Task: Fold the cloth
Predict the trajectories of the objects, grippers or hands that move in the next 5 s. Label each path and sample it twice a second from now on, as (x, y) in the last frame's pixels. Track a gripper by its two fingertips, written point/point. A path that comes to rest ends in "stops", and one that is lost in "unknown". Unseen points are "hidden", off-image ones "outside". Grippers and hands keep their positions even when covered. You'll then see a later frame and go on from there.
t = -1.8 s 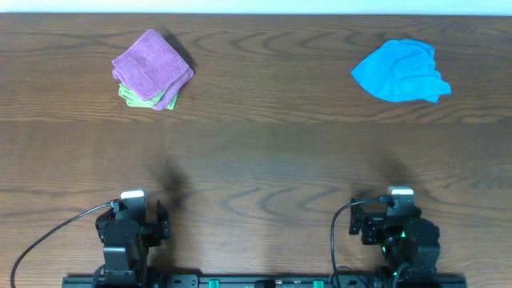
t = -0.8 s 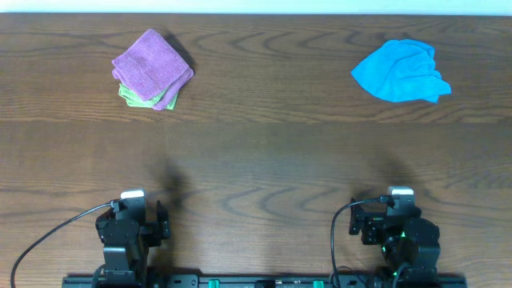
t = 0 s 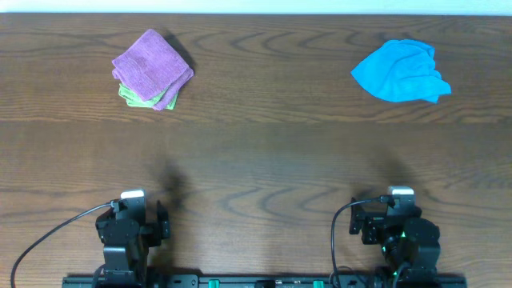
blue cloth: (401, 72) (401, 72) (401, 72) (401, 72) (401, 72) (401, 72) (401, 72) (403, 72) (396, 82) (359, 120) (344, 137)
robot's right gripper: (353, 200)/(393, 199) (378, 166)/(423, 172) (423, 91)/(469, 106) (444, 85)/(482, 104) (429, 78)/(462, 96) (423, 85)/(446, 99) (428, 80)/(445, 90) (430, 84)/(430, 84) (412, 81)/(412, 81) (363, 106)/(363, 106) (319, 133)/(322, 131)

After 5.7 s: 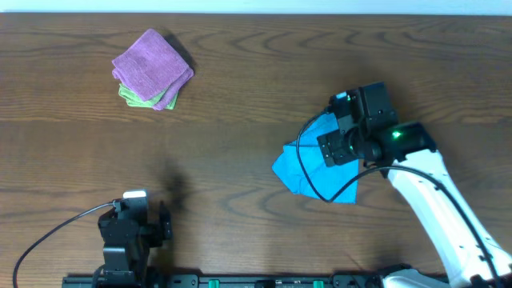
blue cloth: (323, 161) (324, 160) (324, 159) (324, 156) (343, 119) (350, 106) stops
robot's left gripper: (121, 205)/(162, 203) (130, 204)/(170, 203) (131, 204)/(171, 203) (132, 204)/(171, 203) (132, 204)/(172, 203) (137, 198)/(176, 197) (148, 181)/(185, 179) (191, 113)/(219, 109) (263, 119)/(284, 114) (277, 122)/(299, 114) (297, 109)/(319, 101)
robot's right gripper: (321, 143)/(353, 131) (336, 115)/(362, 111) (339, 107)/(359, 104) (347, 105)/(347, 105) (376, 52)/(396, 51) (370, 105)/(402, 108) (375, 119)/(399, 127) (362, 122)/(382, 131) stops

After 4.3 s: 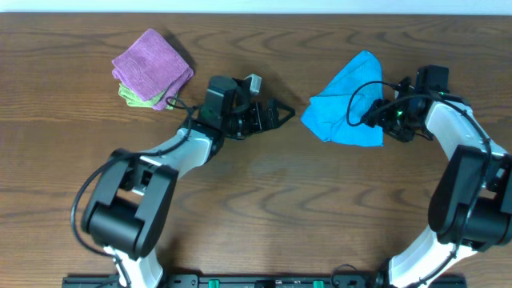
blue cloth: (350, 106) (350, 106) (350, 106) (350, 106) (350, 106) (350, 106) (343, 105) (335, 104) stops
robot's left gripper: (273, 119)/(295, 112) (294, 113)/(316, 105) (299, 115)/(322, 107) (300, 118)/(320, 111) (306, 122)/(323, 117) (309, 123)/(316, 120) (309, 121)/(309, 121) (287, 109)/(287, 108) (287, 109)/(288, 109) (288, 110)/(289, 109) (268, 80)/(268, 79)
robot's right gripper: (363, 119)/(383, 129) (361, 120)/(381, 131) (360, 120)/(380, 131) (360, 120)/(380, 131) (360, 121)/(380, 132) (360, 121)/(380, 133) (360, 127)/(380, 138) (361, 128)/(380, 137) (342, 127)/(360, 135) (345, 136)/(345, 136) (362, 124)/(362, 124)

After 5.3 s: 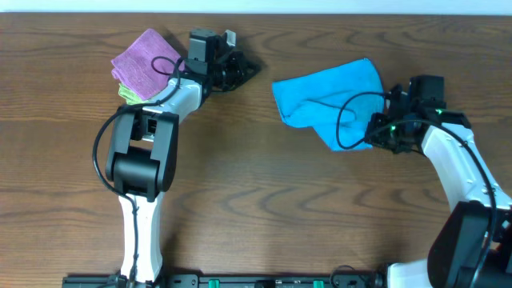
blue cloth: (334, 103) (340, 115) (341, 116) (341, 116) (339, 117) (335, 118) (317, 130) stops
robot's left gripper: (259, 68)/(259, 68) (256, 69)/(258, 68) (257, 75)/(267, 67) (262, 80)/(275, 69) (262, 79)/(276, 69) (250, 73)/(265, 63) (225, 72)/(239, 60) (230, 74)/(238, 60) (227, 92)/(253, 81) (229, 131)/(260, 124) (244, 153)/(269, 141)
robot's right gripper: (367, 137)/(367, 137) (369, 142)/(389, 146) (362, 124)/(379, 127) (345, 128)/(356, 130) (338, 131)/(338, 131) (307, 137)/(307, 137) (256, 166)/(271, 162) (292, 137)/(314, 134) (337, 139)/(361, 139) (354, 163)/(377, 168) (357, 165)/(379, 170)

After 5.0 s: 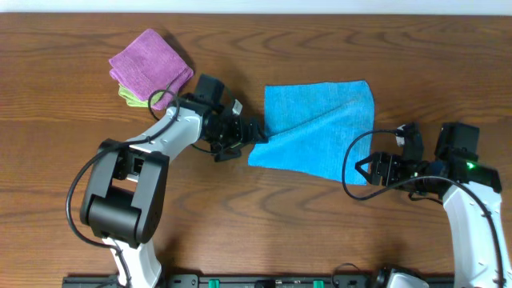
blue cloth: (316, 131) (317, 131) (318, 130) (318, 130) (318, 130) (317, 130) (309, 133) (308, 139) (309, 127) (308, 123) (307, 122)
robot's left gripper: (244, 154)/(269, 141) (261, 158)/(278, 147) (273, 152)/(274, 151) (272, 151)/(272, 151) (273, 152)/(274, 152) (273, 151)/(273, 151) (254, 158)/(255, 157) (253, 156)/(254, 156) (253, 122)/(253, 122) (252, 108)/(252, 108) (251, 111)/(252, 110)
robot's right gripper: (357, 165)/(379, 170) (356, 167)/(378, 173) (356, 168)/(379, 173) (351, 177)/(370, 186) (349, 168)/(365, 178) (349, 174)/(349, 174) (353, 178)/(353, 178) (362, 169)/(362, 169) (362, 141)/(362, 141) (360, 118)/(360, 118) (355, 118)/(355, 118)

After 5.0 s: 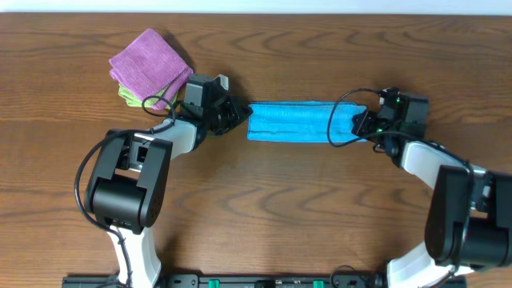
robot's left gripper: (251, 111)/(252, 110) (244, 112)/(253, 106) (243, 89)/(245, 87) (279, 107)/(279, 107) (266, 108)/(266, 108) (265, 108)/(265, 107) (263, 110)/(263, 110) (262, 112)/(263, 112) (263, 115)/(263, 115) (263, 119)/(264, 119) (264, 122)/(265, 122)
robot's right gripper: (355, 118)/(355, 118) (347, 114)/(362, 120) (346, 101)/(371, 110) (366, 109)/(391, 128) (359, 108)/(378, 124) (332, 102)/(348, 115) (332, 104)/(347, 118) (334, 111)/(351, 124) (331, 94)/(346, 103) (339, 114)/(354, 132) (340, 134)/(361, 154)

